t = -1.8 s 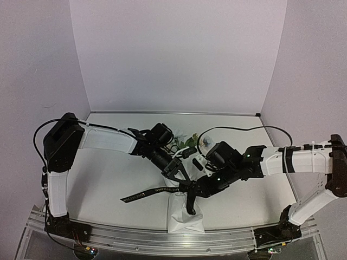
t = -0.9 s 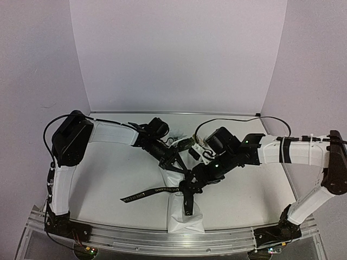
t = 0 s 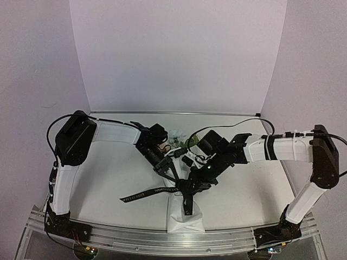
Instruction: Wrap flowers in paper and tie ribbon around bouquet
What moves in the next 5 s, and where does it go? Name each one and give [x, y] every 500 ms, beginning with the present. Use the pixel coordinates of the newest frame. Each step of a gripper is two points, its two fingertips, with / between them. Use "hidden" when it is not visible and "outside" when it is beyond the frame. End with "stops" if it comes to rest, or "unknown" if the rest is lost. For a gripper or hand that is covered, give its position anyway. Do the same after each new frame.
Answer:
white paper-wrapped flower bouquet: [182, 181] [184, 180] [188, 180] [188, 179] [189, 179] [189, 179] [187, 179] [182, 178] [176, 177] [172, 176] [172, 175]
black printed ribbon: [172, 193] [175, 192] [181, 190] [181, 189] [182, 189] [181, 189] [180, 189] [174, 189] [168, 188] [164, 187] [165, 187]
left gripper: [177, 182]/[179, 180] [171, 185]/[173, 183] [169, 178]/[171, 175] [167, 178]/[169, 176] [166, 179]/[169, 176] [167, 178]/[170, 175] [166, 177]/[168, 175] [159, 176]/[161, 173] [151, 175]/[153, 172] [145, 172]/[146, 170] [148, 175]/[149, 172]
right gripper: [189, 193]/[187, 184] [197, 189]/[197, 185] [206, 187]/[205, 183] [209, 185]/[208, 181] [210, 187]/[209, 184] [209, 194]/[208, 191] [208, 200]/[206, 197] [207, 200]/[205, 197] [207, 201]/[204, 198] [206, 200]/[203, 198] [203, 197]/[201, 194]

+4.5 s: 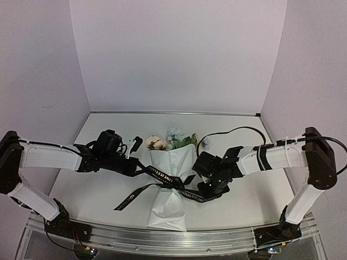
left gripper: [144, 172]/[146, 170] [148, 175]/[149, 172] [161, 177]/[162, 174] [157, 177]/[158, 172] [152, 175]/[153, 170] [145, 174]/[146, 170] [137, 174]/[138, 170] [128, 173]/[130, 170] [130, 173]/[131, 169] stops
right gripper: [205, 200]/[203, 198] [203, 197]/[201, 194] [203, 197]/[201, 194] [203, 197]/[201, 194] [203, 197]/[201, 194] [205, 197]/[203, 194] [208, 198]/[205, 195] [210, 199]/[207, 196] [204, 194]/[201, 188] [197, 190]/[195, 181] [190, 186]/[189, 176]

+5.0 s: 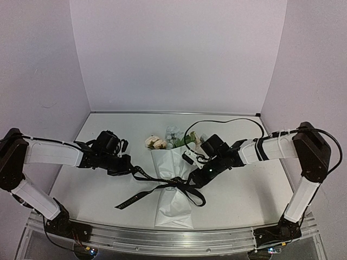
black printed ribbon: [164, 187] [164, 187] [164, 187] [165, 189] [167, 190] [170, 189] [171, 189] [171, 189] [172, 189] [170, 188] [167, 188]
left gripper: [132, 172]/[134, 168] [134, 171]/[136, 168] [136, 171]/[137, 168] [142, 171]/[143, 168] [149, 175]/[150, 172] [152, 179]/[154, 176] [157, 179]/[159, 176] [162, 181]/[164, 178] [161, 183]/[163, 181] [154, 180]/[156, 177] [145, 178]/[147, 175]
right gripper: [190, 186]/[189, 176] [189, 186]/[187, 177] [188, 186]/[186, 179] [193, 184]/[192, 179] [205, 183]/[204, 180] [215, 184]/[214, 181] [220, 186]/[219, 182] [221, 186]/[220, 183] [221, 186]/[220, 183] [221, 188]/[219, 184] [219, 189]/[218, 186]

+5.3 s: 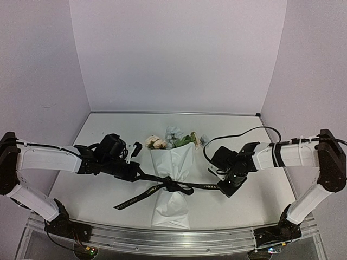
left gripper: [143, 177]/[145, 174] [145, 177]/[147, 174] [146, 177]/[149, 174] [143, 176]/[146, 173] [138, 175]/[140, 171] [132, 175]/[134, 171] [126, 175]/[128, 172] [123, 175]/[125, 172] [122, 175]/[124, 173] [121, 171]/[123, 168] [121, 166]/[123, 163]
right gripper: [219, 188]/[217, 185] [205, 191]/[203, 185] [191, 193]/[190, 186] [194, 193]/[193, 186] [205, 191]/[204, 187] [211, 191]/[209, 187] [213, 191]/[211, 188] [215, 192]/[214, 188] [215, 193]/[214, 189] [216, 198]/[214, 193] [218, 205]/[214, 197]

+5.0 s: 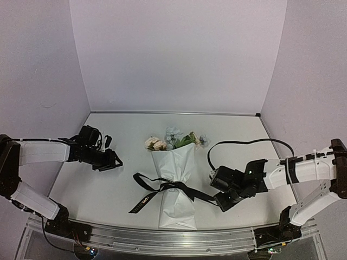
white paper-wrapped flower bouquet: [176, 174] [176, 174] [176, 174] [176, 174] [176, 174] [176, 174] [178, 175] [180, 175] [182, 175] stops
black printed ribbon: [168, 191] [167, 192] [167, 192] [167, 192] [167, 192] [168, 192] [170, 192] [173, 193] [175, 193] [176, 192] [178, 193]
left gripper: [121, 166]/[123, 163] [139, 169]/[140, 166] [164, 190]/[166, 185] [169, 188]/[171, 184] [172, 185]/[174, 181] [175, 182]/[177, 179] [178, 185]/[180, 181] [181, 187]/[184, 183] [182, 189]/[186, 185] [183, 189]/[186, 185] [185, 189]/[189, 185]
right gripper: [218, 205]/[214, 197] [214, 198]/[210, 190] [206, 198]/[199, 192] [201, 197]/[196, 190] [196, 195]/[193, 188] [193, 192]/[191, 186] [194, 188]/[193, 182] [195, 183]/[195, 178] [197, 180]/[196, 176] [199, 179]/[199, 175] [204, 180]/[204, 176]

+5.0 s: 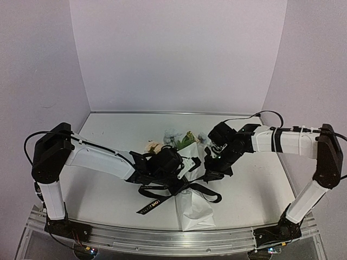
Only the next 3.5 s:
left gripper: [185, 189]/[189, 185] [182, 190]/[185, 185] [180, 190]/[184, 185] [180, 190]/[183, 185] [178, 190]/[182, 185] [175, 186]/[178, 182] [166, 169]/[168, 166] [140, 140]/[142, 136]
right gripper: [204, 180]/[204, 176] [210, 180]/[210, 176] [216, 180]/[216, 176] [224, 180]/[224, 176] [228, 182]/[228, 178] [229, 185]/[228, 181] [229, 189]/[226, 185] [237, 191]/[232, 185]

